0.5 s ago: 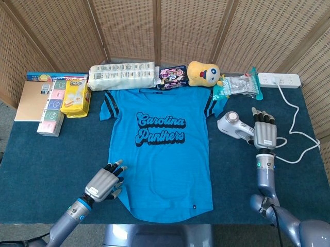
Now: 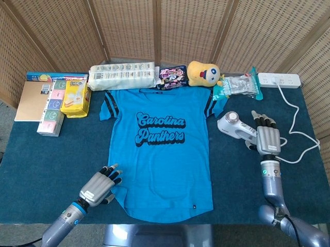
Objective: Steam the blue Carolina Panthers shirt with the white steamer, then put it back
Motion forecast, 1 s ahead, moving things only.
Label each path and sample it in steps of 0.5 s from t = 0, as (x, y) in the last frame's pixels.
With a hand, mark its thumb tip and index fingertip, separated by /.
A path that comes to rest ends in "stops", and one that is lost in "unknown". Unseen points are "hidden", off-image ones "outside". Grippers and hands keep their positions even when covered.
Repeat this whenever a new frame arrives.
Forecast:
left robot hand: (113, 196)/(121, 182) (96, 200)/(105, 180) (62, 193)/(66, 171)
right robot hand: (246, 142)/(253, 111) (254, 146)/(261, 114) (263, 155)/(266, 137)

